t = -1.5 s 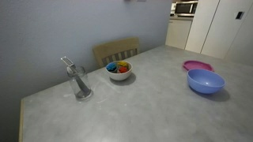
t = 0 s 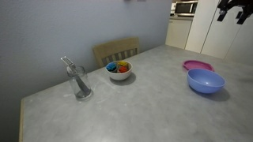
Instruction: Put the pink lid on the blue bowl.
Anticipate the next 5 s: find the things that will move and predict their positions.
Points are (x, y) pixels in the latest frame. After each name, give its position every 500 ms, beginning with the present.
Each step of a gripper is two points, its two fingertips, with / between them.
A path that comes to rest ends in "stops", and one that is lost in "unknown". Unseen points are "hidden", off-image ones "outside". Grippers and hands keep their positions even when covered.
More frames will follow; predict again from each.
black robot gripper: (219, 21)/(239, 24) (210, 29)/(229, 31) (201, 38)/(218, 38) (193, 48)/(209, 47) (191, 58)/(206, 55) (191, 63)/(204, 60) (185, 64)/(198, 62) (180, 66)/(193, 64) (179, 67)/(190, 66) (180, 67)/(187, 67) (182, 67)/(184, 66)

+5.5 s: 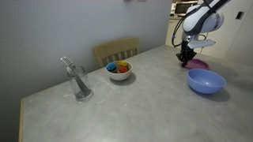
pink lid: (196, 65) (196, 61) (198, 58) (200, 61) (201, 65) (201, 69) (200, 71) (199, 69) (202, 68) (209, 76) (216, 83)
blue bowl: (206, 81) (206, 81) (206, 81) (206, 81) (206, 81) (205, 83) (206, 86) (208, 89) (209, 92) stops
black robot gripper: (183, 67)/(185, 66) (183, 62)/(185, 61) (183, 61)/(184, 60) (183, 64)/(185, 64) (184, 68)/(186, 67) (181, 72)/(184, 72) (180, 74)/(183, 73) (180, 70)/(182, 69) (181, 69)/(184, 68) (186, 75)/(188, 74) (190, 82)/(193, 81)

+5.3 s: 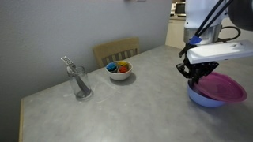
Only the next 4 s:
pink lid: (219, 87) (222, 86) (214, 85) (215, 87) (215, 87) stops
black robot gripper: (193, 85)/(195, 84) (194, 83)/(198, 82) (188, 82)/(192, 81) (189, 84)/(193, 83) (189, 84)/(193, 83) (184, 83)/(194, 82) (176, 80)/(197, 77) (170, 71)/(196, 69) (170, 62)/(195, 61)

